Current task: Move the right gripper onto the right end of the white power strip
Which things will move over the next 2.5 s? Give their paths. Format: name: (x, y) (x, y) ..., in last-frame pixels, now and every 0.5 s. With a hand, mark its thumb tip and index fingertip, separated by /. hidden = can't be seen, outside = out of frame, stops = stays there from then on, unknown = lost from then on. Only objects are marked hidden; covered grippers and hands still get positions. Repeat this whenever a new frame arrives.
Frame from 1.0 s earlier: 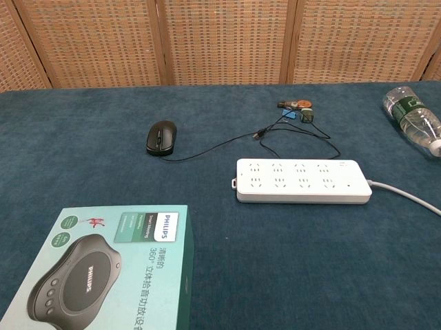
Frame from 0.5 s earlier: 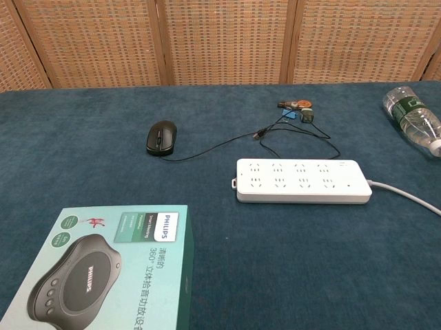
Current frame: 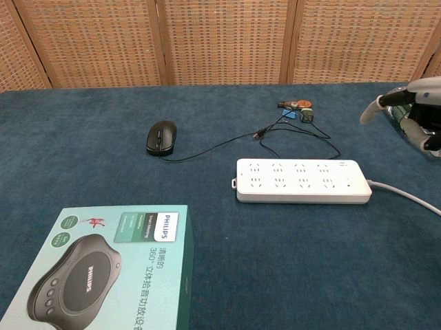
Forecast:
robot hand: (404, 122)/(363, 122) (375, 155)/(343, 159) (375, 165)/(346, 169) (372, 169)/(346, 174) (371, 164)/(345, 169) (373, 140)/(345, 145)

